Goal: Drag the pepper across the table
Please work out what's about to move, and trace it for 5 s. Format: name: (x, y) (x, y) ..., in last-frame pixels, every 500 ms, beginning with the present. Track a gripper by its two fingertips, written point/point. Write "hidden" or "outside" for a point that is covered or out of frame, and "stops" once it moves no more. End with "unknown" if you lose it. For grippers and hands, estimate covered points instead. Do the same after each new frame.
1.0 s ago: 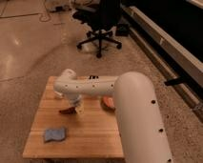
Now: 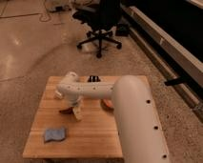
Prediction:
dark red pepper: (69, 111) (69, 111) (70, 114) (71, 112) (72, 111) (72, 111) (73, 110) (74, 110) (75, 110) (78, 110) (81, 109)
robot's right gripper: (78, 118)/(72, 102) (78, 114)/(75, 105) (77, 112)/(75, 106) (78, 111)/(76, 105) (81, 111)/(79, 105) (79, 110)/(78, 104) (82, 110)/(80, 104) (84, 110)/(83, 104) (85, 109)/(84, 103) (85, 109)/(84, 103) (88, 109)/(87, 103)

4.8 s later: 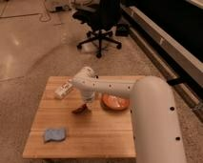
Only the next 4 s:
dark red pepper: (80, 109) (81, 109) (81, 110) (81, 110) (82, 109) (84, 110) (84, 111) (84, 112) (84, 113)
robot's right gripper: (89, 109)/(88, 103) (91, 109)/(89, 103) (89, 109)/(88, 103) (90, 109)/(88, 103) (92, 110)/(91, 104) (90, 110)/(89, 104) (91, 110)/(90, 104) (95, 113)/(93, 103) (95, 113)/(92, 103)

